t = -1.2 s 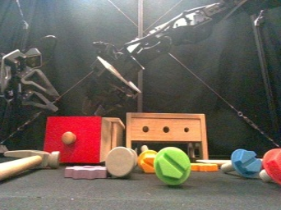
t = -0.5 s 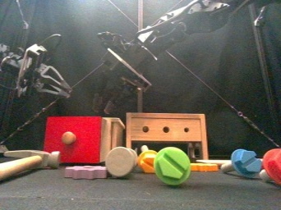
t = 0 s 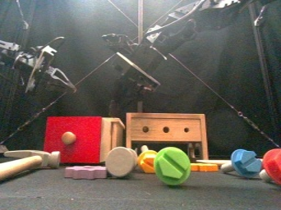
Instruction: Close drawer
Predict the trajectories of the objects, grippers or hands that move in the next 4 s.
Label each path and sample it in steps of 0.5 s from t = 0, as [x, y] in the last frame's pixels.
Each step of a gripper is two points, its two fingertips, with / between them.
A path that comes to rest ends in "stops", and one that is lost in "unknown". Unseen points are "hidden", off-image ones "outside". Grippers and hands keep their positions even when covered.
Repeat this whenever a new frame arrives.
red-fronted wooden drawer: [77, 140] [77, 140] [77, 140] [77, 140] [78, 140] [81, 140] [85, 140] [89, 140] [90, 140]
left gripper: [76, 90]/[75, 92] [85, 100]/[84, 101] [89, 111]/[87, 112] [91, 123]/[89, 124] [93, 131]/[90, 132] stops
right gripper: [110, 114]/[115, 116] [96, 104]/[100, 106] [88, 108]/[92, 110] [82, 116]/[86, 118] [79, 122]/[82, 123] [82, 123]/[85, 124] [88, 125]/[91, 127] [92, 128]/[95, 129] [94, 129]/[97, 131]

